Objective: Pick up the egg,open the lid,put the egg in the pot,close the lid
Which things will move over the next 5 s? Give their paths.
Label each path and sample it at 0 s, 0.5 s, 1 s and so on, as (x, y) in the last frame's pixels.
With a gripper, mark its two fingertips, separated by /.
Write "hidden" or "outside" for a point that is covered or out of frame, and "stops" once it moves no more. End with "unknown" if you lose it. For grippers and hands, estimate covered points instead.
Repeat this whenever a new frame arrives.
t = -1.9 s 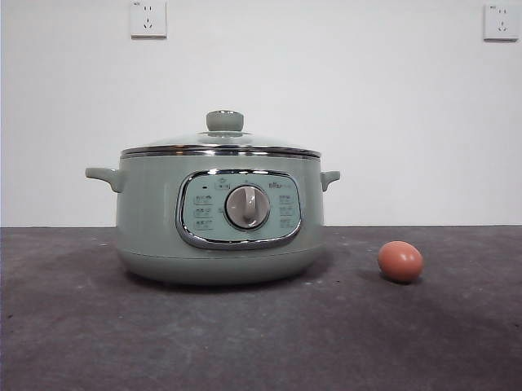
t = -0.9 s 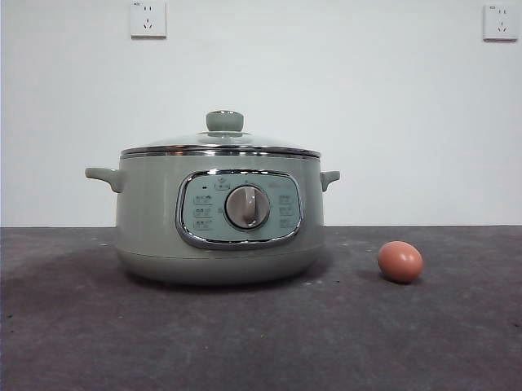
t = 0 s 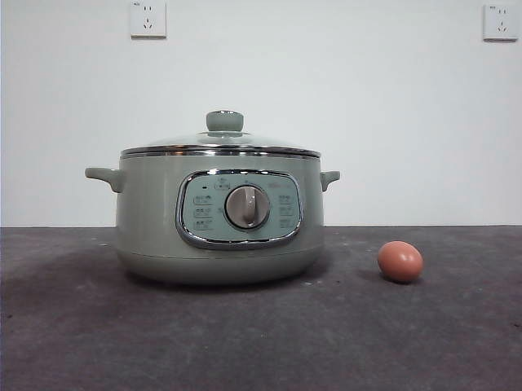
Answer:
glass pot lid with knob: (221, 136) (221, 136) (221, 136) (221, 136) (220, 134) (194, 84) (150, 0) hidden hidden hidden hidden
brown egg: (400, 261) (400, 261) (400, 261) (400, 261) (400, 261) (400, 261) (400, 261) (400, 261) (400, 261) (406, 262) (361, 160)
left gripper: outside outside (204, 92)/(253, 67) (208, 133)/(252, 124) (209, 126)/(242, 122) (206, 121)/(240, 116) outside outside outside outside outside
right gripper: outside outside outside outside outside outside outside (380, 199)/(448, 212) (375, 256)/(440, 262) (383, 264)/(429, 265) (341, 159)/(378, 164)

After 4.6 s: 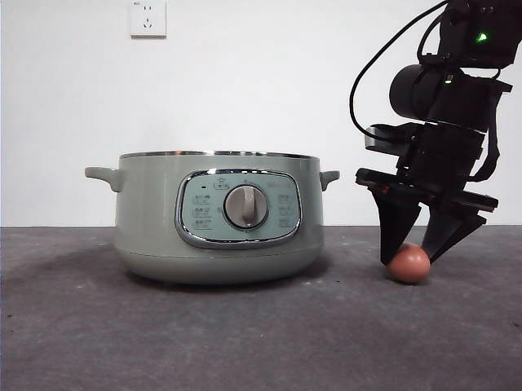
glass pot lid with knob: hidden hidden hidden hidden hidden hidden (144, 15) (196, 70) (217, 109) (221, 130) (220, 135)
brown egg: (408, 262) (347, 131) (276, 85) (222, 148) hidden hidden hidden hidden hidden hidden hidden
left gripper: outside outside outside outside outside outside outside (198, 68)/(234, 64) (206, 93)/(240, 91) (211, 121)/(244, 119) (211, 127)/(244, 125)
right gripper: (385, 264)/(425, 264) (328, 129)/(365, 135) (259, 81)/(294, 88) (204, 171)/(237, 175) (199, 210)/(243, 215) (220, 106)/(277, 121) outside outside outside outside outside

